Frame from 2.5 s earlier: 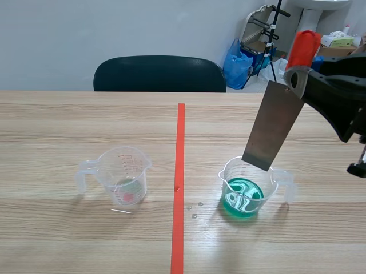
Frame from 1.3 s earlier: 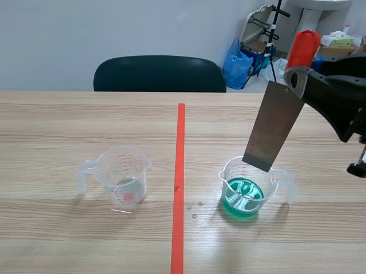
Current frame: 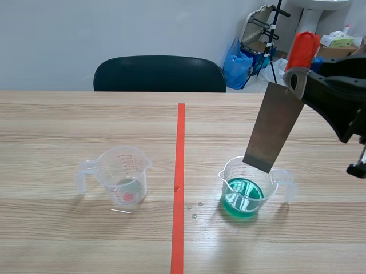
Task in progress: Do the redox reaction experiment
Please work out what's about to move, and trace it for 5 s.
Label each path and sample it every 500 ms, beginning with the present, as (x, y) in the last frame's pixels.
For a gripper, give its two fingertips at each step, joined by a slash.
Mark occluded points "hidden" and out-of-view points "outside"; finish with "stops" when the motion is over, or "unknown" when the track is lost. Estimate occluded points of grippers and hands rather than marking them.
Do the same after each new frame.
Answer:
robot's left gripper: outside outside outside outside (49, 172)/(49, 172) (163, 142)/(163, 142) (215, 141)/(215, 141) (227, 137)/(227, 137) (227, 137)/(227, 137) (142, 137)/(142, 137) outside

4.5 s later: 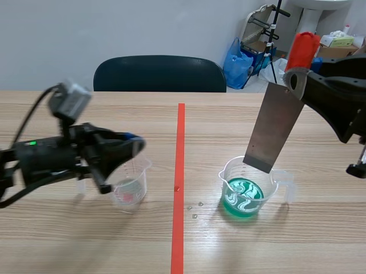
robot's left gripper: (142, 137)/(142, 137) outside outside outside stops

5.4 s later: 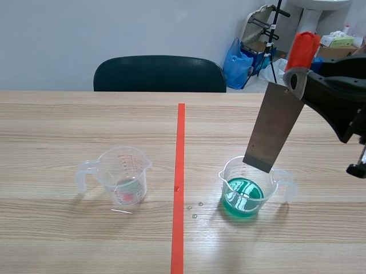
metal scraper with red handle: (280, 104) (251, 91) (221, 78) (174, 66) (119, 76) (103, 84) (104, 88) (106, 93) stops
robot's right gripper: (295, 71)/(296, 70) (292, 54)/(293, 53) (253, 31)/(254, 30) (175, 24)/(176, 23) (99, 34)/(100, 33) (99, 55)/(100, 54) (100, 59)/(101, 58) stops

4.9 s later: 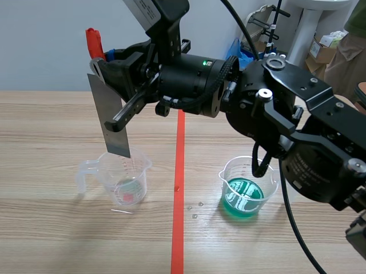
metal scraper with red handle: (106, 95) (106, 95) (106, 95) (106, 95) (106, 95) (109, 103) (113, 139) (118, 152) (113, 154) (112, 153) (110, 165)
robot's right gripper: (99, 60)/(100, 59) (99, 60)/(100, 59) (99, 60)/(100, 59) (99, 60)/(100, 59) (99, 60)/(100, 59) (102, 68)/(103, 67) (107, 116)/(108, 114) (109, 133)/(110, 132) (103, 135)/(103, 134) stops

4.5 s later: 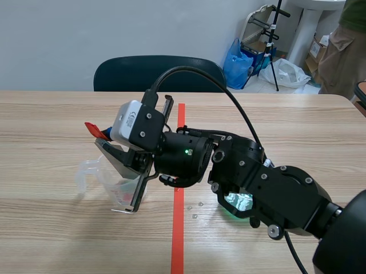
metal scraper with red handle: (112, 153) (110, 165) (108, 178) (106, 183) stops
robot's right gripper: (102, 135)/(103, 134) (102, 135)/(102, 133) (87, 169)/(112, 111) (87, 184)/(109, 125) stops

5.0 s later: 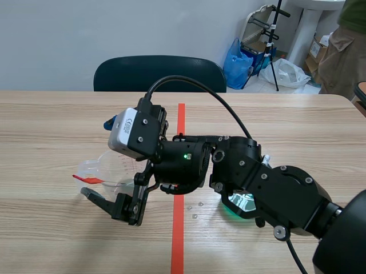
robot's left gripper: outside outside outside outside outside outside/(28, 165) outside/(29, 153) outside/(30, 160) stops
robot's right gripper: (87, 184)/(109, 125) (71, 198)/(97, 129) (115, 151)/(155, 85) (197, 101)/(245, 54) (216, 110)/(277, 60) (221, 107)/(283, 60) (222, 115)/(283, 68) stops

